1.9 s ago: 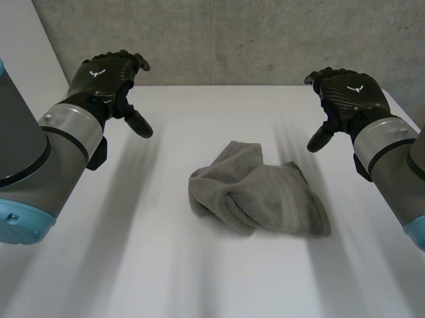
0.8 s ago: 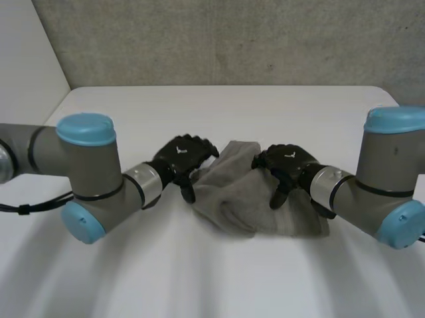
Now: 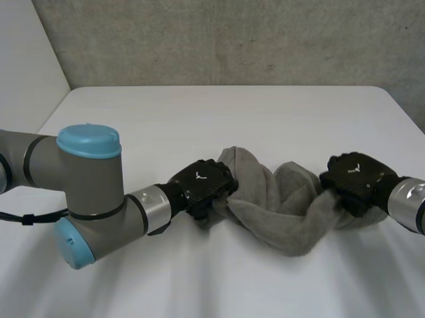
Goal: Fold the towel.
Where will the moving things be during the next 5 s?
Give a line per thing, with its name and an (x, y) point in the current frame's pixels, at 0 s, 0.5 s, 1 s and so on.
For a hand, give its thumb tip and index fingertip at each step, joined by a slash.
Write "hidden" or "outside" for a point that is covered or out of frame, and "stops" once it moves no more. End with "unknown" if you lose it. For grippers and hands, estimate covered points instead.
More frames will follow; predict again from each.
grey towel: (284, 203) (287, 205) (290, 207) (293, 205) (281, 198) (264, 202) (249, 216) (248, 216) (247, 217) (247, 217) (252, 213)
left hand: (205, 219)/(234, 187) (210, 198)/(238, 152) (223, 196)/(254, 156) (228, 188)/(256, 147) (219, 168)/(237, 140) (189, 184)/(201, 160) (156, 227)/(172, 196) (156, 216)/(177, 184) (155, 206)/(181, 171) (165, 186)/(182, 160) (160, 172)/(173, 158)
right hand: (343, 204)/(323, 184) (361, 199)/(341, 178) (366, 201)/(347, 183) (377, 197)/(361, 179) (361, 196)/(347, 178) (339, 200)/(324, 182) (321, 208)/(304, 189) (321, 211)/(303, 191) (320, 214)/(302, 194) (319, 217)/(301, 196) (341, 201)/(323, 184)

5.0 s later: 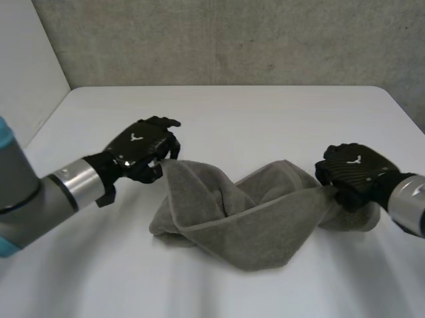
grey towel: (252, 213) (229, 99) (231, 122) (234, 144) (237, 163) (243, 170) (244, 171) (243, 169) (244, 161) (249, 173) (250, 175)
left hand: (160, 172)/(173, 158) (101, 63)/(110, 52) (110, 106)/(119, 93) (120, 149)/(128, 135) (128, 184)/(136, 169) (128, 188)/(136, 172) (129, 190)/(137, 174) (128, 191)/(137, 174) (107, 178)/(118, 161) (95, 172)/(107, 156) (124, 162)/(137, 146)
right hand: (341, 201)/(323, 184) (369, 20)/(355, 3) (362, 84)/(347, 66) (354, 147)/(338, 128) (349, 204)/(333, 184) (358, 224)/(339, 205) (367, 205)/(338, 179) (370, 199)/(350, 183) (391, 162)/(377, 143) (401, 138)/(384, 116) (379, 149)/(364, 125)

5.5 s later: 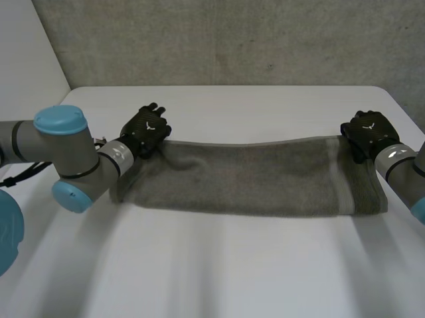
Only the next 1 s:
left hand: (153, 152)/(166, 136) (150, 159)/(173, 125) (146, 169)/(168, 120)
right hand: (357, 160)/(344, 134) (355, 167)/(339, 119) (369, 206)/(344, 159)

